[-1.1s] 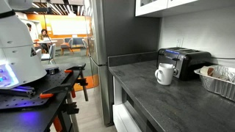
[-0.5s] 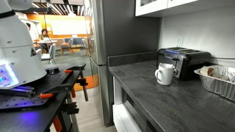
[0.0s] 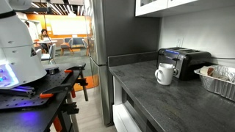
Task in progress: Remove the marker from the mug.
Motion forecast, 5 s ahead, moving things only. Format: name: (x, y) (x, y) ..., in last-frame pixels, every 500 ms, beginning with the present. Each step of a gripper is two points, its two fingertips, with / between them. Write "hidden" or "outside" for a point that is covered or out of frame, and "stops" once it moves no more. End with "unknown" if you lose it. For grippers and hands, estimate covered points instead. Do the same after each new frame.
gripper: outside (145, 30)/(138, 29) (146, 29)/(140, 28) (159, 43)/(150, 41) (172, 53)/(162, 50) (168, 63)/(163, 61) (168, 64)/(165, 62) (168, 67)/(165, 65) (170, 68)/(168, 66) (170, 70)/(167, 67) (169, 70)/(167, 69)

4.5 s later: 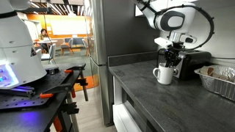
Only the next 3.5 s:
marker with orange-red cap: hidden hidden hidden (172, 61) (164, 65) (155, 69) (156, 80) (169, 95)
gripper: (171, 70)/(167, 67) (169, 70)/(167, 69) (171, 65)/(170, 64) (176, 57)/(174, 55) (173, 50)/(173, 49) (160, 63)/(160, 62) (155, 79)/(156, 77) (169, 85)/(170, 83)

